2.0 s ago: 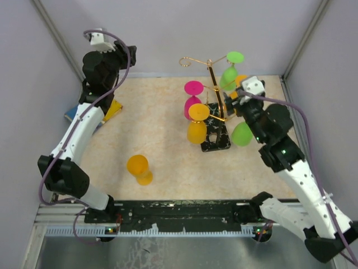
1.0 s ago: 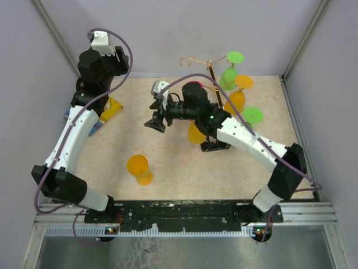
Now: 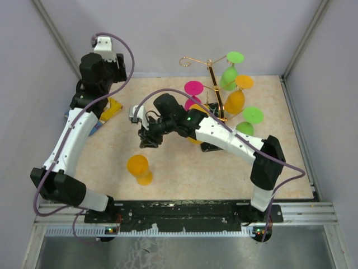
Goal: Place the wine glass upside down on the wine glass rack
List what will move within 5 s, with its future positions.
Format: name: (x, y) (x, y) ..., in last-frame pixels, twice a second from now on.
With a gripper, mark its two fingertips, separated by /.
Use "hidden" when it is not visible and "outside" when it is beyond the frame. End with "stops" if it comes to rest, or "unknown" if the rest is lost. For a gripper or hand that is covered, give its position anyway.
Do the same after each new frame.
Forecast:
orange plastic wine glass: (140, 169) (140, 169) (140, 168) (139, 168) (140, 169) (142, 170) (142, 170) (144, 170) (145, 161) (151, 95) (151, 81)
robot's left gripper: (108, 65)/(124, 66) (109, 67)/(125, 68) (108, 68)/(124, 68) (108, 69)/(124, 70) (109, 70)/(125, 70) (110, 70)/(126, 70) (110, 70)/(126, 70) (111, 70)/(127, 70) (110, 59)/(126, 60) (104, 51)/(120, 48) (121, 65)/(130, 58)
robot's right gripper: (140, 147)/(140, 140) (138, 158)/(138, 152) (137, 158)/(138, 153) (137, 157)/(137, 152) (137, 157)/(137, 153) (139, 156)/(139, 151) (142, 158)/(141, 153) (141, 158)/(141, 156) (142, 148)/(142, 148) (162, 83)/(162, 82) (168, 59)/(168, 59)

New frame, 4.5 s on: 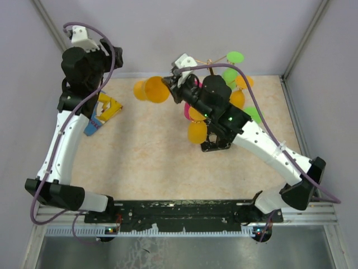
orange plastic wine glass: (152, 90) (151, 80) (150, 70) (149, 60) (148, 59) (147, 60) (147, 64) (150, 61) (153, 59) (152, 57) (151, 56)
robot's left gripper: (104, 52)/(120, 48) (121, 65)/(129, 58) (123, 58)/(127, 49) (134, 57)/(135, 47) (140, 58)/(140, 49) (143, 56)/(142, 49) (147, 57)/(146, 49) (148, 52)/(147, 48) (148, 47)/(147, 46) (143, 41)/(142, 40) (143, 41)/(143, 41)
robot's right gripper: (163, 78)/(163, 78) (168, 59)/(168, 58) (167, 51)/(167, 51) (165, 57)/(166, 57) (156, 63)/(156, 63) (155, 64)/(155, 63) (156, 67)/(157, 67) (159, 68)/(160, 68) (166, 65)/(166, 65) (161, 72)/(163, 71) (165, 68)/(166, 68)

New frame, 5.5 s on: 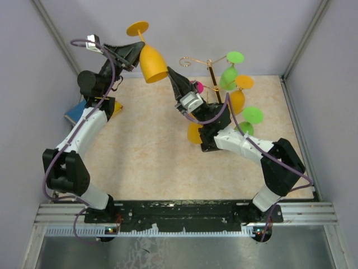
orange plastic wine glass: (150, 57) (153, 60) (155, 64) (157, 67) (158, 69) (157, 70) (155, 70) (156, 75) (159, 81) (168, 82) (179, 81)
robot's left gripper: (147, 45)/(145, 43) (149, 48)/(146, 45) (155, 53)/(153, 51) (156, 57)/(155, 55) (156, 56)/(155, 55) (157, 57)/(156, 57) (149, 52)/(149, 52) (142, 52)/(143, 53) (157, 70)/(158, 71) (170, 74)/(172, 76) (178, 69)/(180, 71)
robot's right gripper: (166, 68)/(166, 68) (164, 70)/(165, 70) (168, 74)/(169, 74) (172, 77)/(172, 77) (172, 80)/(172, 79) (170, 87)/(175, 81) (171, 87)/(182, 75) (184, 72)/(202, 61) (195, 58)/(217, 48) (202, 57)/(224, 47) (207, 55)/(228, 46)

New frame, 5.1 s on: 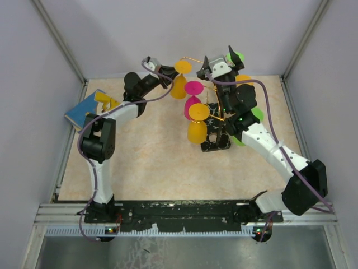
orange plastic wine glass: (180, 81) (192, 87) (204, 94) stops
robot's left gripper: (179, 68)/(181, 71) (179, 68)/(181, 70) (178, 70)/(182, 75) (167, 74)/(173, 79) (175, 75)/(180, 80) (177, 79)/(183, 83) (175, 81)/(179, 84) (177, 88)/(179, 91) (178, 87)/(181, 90) (184, 89)/(188, 91) (190, 93)/(192, 95)
robot's right gripper: (207, 55)/(229, 46) (206, 56)/(227, 46) (206, 56)/(228, 45) (205, 56)/(229, 45) (205, 57)/(229, 45) (204, 59)/(228, 47) (200, 60)/(223, 47) (198, 59)/(222, 44) (199, 59)/(222, 45) (200, 59)/(224, 45) (202, 61)/(226, 47)

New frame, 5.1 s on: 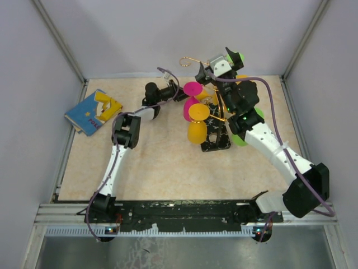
orange plastic wine glass: (204, 95) (203, 95) (200, 95) (195, 95) (191, 92) (182, 90) (166, 92) (161, 87) (156, 82) (150, 76) (152, 74)
robot's left gripper: (191, 93)/(192, 94) (192, 94)/(192, 95) (188, 98)/(188, 98) (187, 96)/(187, 96) (188, 94)/(188, 94) (174, 88)/(174, 88) (159, 93)/(159, 93) (153, 85)/(153, 85) (146, 83)/(146, 83) (139, 78)/(139, 78) (144, 79)/(144, 79)
robot's right gripper: (202, 61)/(226, 47) (202, 60)/(226, 47) (200, 61)/(224, 46) (199, 63)/(223, 49) (200, 62)/(223, 48) (200, 62)/(224, 48) (201, 62)/(225, 49) (199, 64)/(223, 51) (191, 62)/(213, 49) (180, 64)/(196, 53) (172, 64)/(183, 55)

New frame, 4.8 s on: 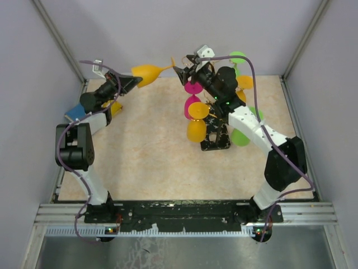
orange plastic wine glass: (151, 73) (153, 76) (155, 75) (158, 74) (168, 78) (177, 81) (182, 79) (189, 75) (188, 73) (187, 71) (187, 68)
robot's left gripper: (142, 78)/(142, 78) (144, 81)/(144, 81) (144, 81)/(144, 81) (146, 83)/(146, 86) (147, 89)/(149, 97) (149, 89)/(149, 98) (149, 90)/(149, 98) (149, 89)/(149, 97) (149, 87)/(149, 95) stops
robot's right gripper: (174, 66)/(186, 56) (172, 68)/(180, 61) (176, 67)/(176, 66) (179, 61)/(179, 60) (186, 62)/(186, 62) (190, 63)/(190, 63) (192, 64)/(193, 64) (202, 59)/(202, 59) (201, 58)/(201, 58) (198, 56)/(199, 56) (194, 53)/(194, 53)

